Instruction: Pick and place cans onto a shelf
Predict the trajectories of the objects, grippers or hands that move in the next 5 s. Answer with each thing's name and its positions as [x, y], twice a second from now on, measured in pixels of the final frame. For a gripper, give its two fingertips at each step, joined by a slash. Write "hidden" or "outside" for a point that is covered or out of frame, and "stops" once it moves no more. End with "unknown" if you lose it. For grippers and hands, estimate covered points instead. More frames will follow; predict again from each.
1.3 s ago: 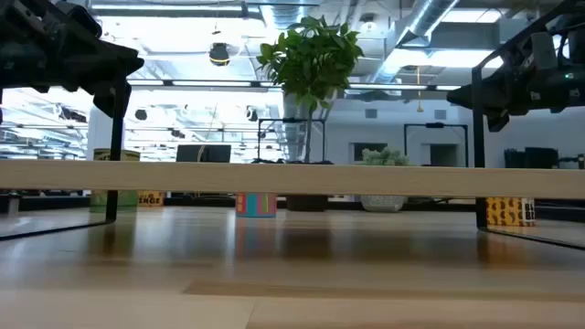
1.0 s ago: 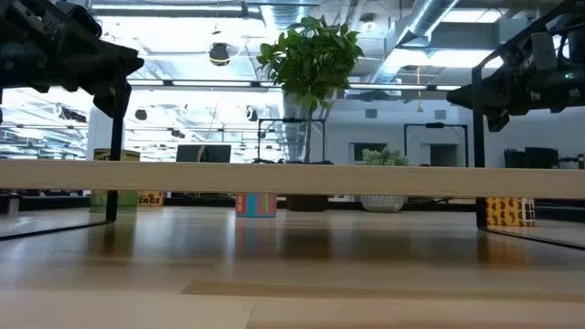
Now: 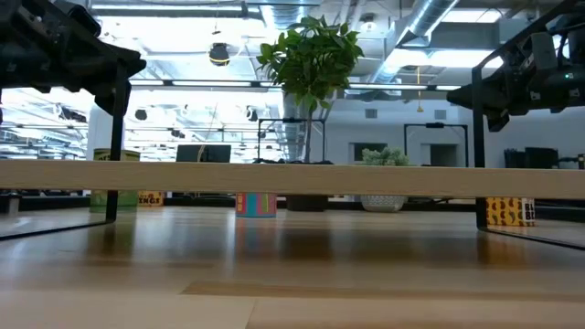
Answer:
robot's left gripper: [152, 65]/[149, 62] [163, 76]/[161, 72] [164, 78]/[163, 74] [158, 40]/[158, 36] outside outside outside outside outside outside outside
robot's right gripper: [448, 96]/[447, 99] [447, 91]/[446, 94] [449, 71]/[447, 75] [458, 37]/[457, 41] [458, 38]/[457, 42] [450, 61]/[449, 64] [448, 68]/[448, 71] stops

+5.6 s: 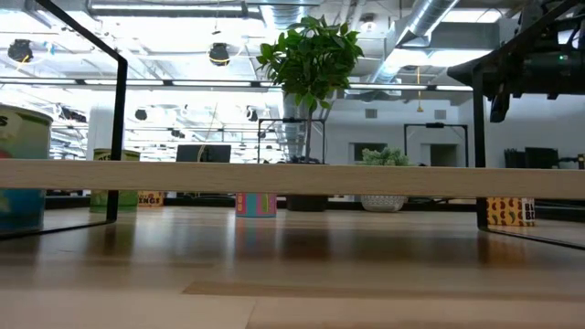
blue and cream tomato can: [11, 171] [41, 174] [71, 178] [77, 178] [77, 178] [93, 179] [173, 180] [176, 181] stops
green can: [115, 181] [115, 181] [115, 181] [115, 181] [115, 181] [115, 181] [117, 181] [117, 181] [120, 181] [134, 181] [149, 181]
robot's left gripper: outside outside [69, 57]/[69, 57] [127, 67]/[127, 67] [108, 95]/[108, 95] [35, 136]/[35, 136] [129, 141]/[129, 141] [93, 126]/[93, 126] [103, 142]/[103, 142] [135, 147]/[135, 147] [132, 122]/[132, 122]
robot's right gripper: [448, 67]/[447, 72] [449, 64]/[448, 68] [450, 61]/[449, 66] [448, 69]/[447, 74] [447, 92]/[446, 97] stops

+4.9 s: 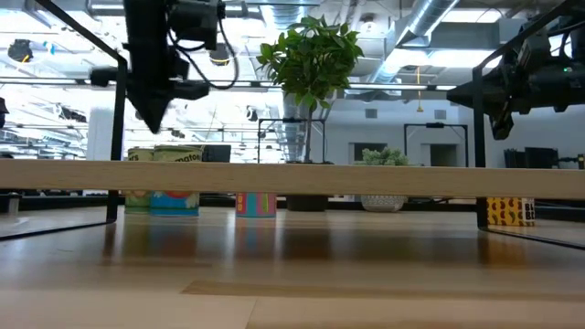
blue and cream tomato can: [176, 181] [183, 181] [187, 181] stops
green can: [149, 181] hidden hidden [229, 184] stops
teal and pink can: [256, 193] [256, 193] [262, 193] [269, 193] stops
robot's left gripper: [152, 125]/[152, 125] [131, 157]/[131, 157] [206, 150]/[206, 150] [170, 135]/[170, 135] [156, 161]/[156, 161] [161, 168]/[161, 168] [148, 162]/[148, 162] [157, 162]/[157, 162] [156, 180]/[156, 180] [147, 183]/[147, 183] [152, 189]/[152, 189]

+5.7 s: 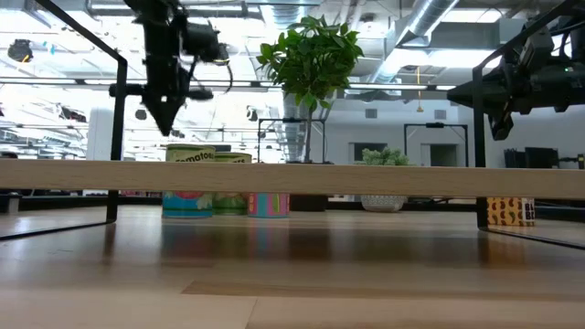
robot's left gripper: [174, 126]/[174, 126] [218, 30]/[218, 30] outside outside outside outside outside outside stops
robot's right gripper: [447, 93]/[447, 98] [460, 29]/[458, 34] outside outside [272, 15]/[271, 18] [228, 73]/[227, 75] [271, 133]/[268, 138] [273, 165]/[268, 166] [274, 176]/[270, 177] [275, 186]/[272, 185] [277, 181]/[277, 181]

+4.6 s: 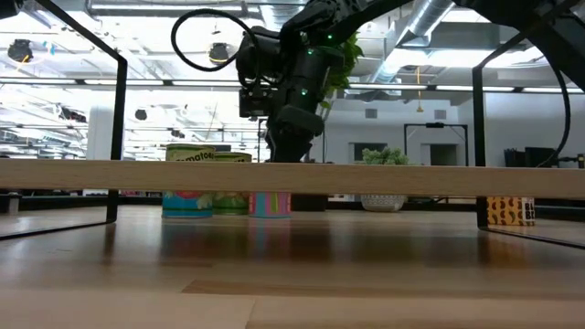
teal and pink can: [271, 194] [282, 192] [294, 142] [318, 140] [328, 145] stops
robot's right gripper: [274, 186]/[273, 185] [282, 171]/[282, 171] [292, 112]/[292, 113] [314, 123]/[314, 123] [324, 113]/[325, 117] [345, 82]/[346, 84] [398, 25]/[401, 26] [456, 92]/[460, 92] [481, 142]/[486, 141] [480, 142]/[493, 140] [492, 169]/[513, 162]

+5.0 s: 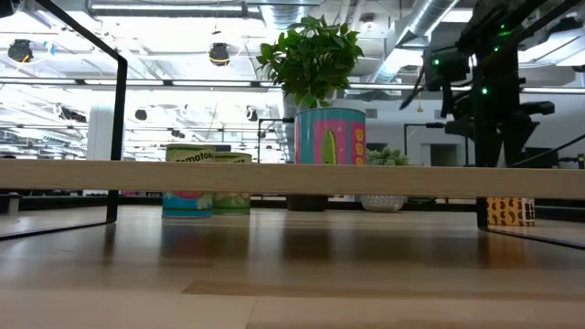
peach and magenta fruit can: hidden hidden hidden [399, 61] [305, 20] [243, 46] [227, 91] [244, 110] [256, 116] stops
robot's right gripper: [492, 169]/[513, 162] [487, 184]/[502, 178] [485, 150]/[485, 150] [396, 22]/[396, 23] outside [248, 15]/[248, 15] [232, 59]/[232, 59] [258, 68]/[258, 69] [257, 66]/[257, 71] [219, 38]/[220, 44] [208, 35]/[211, 41]

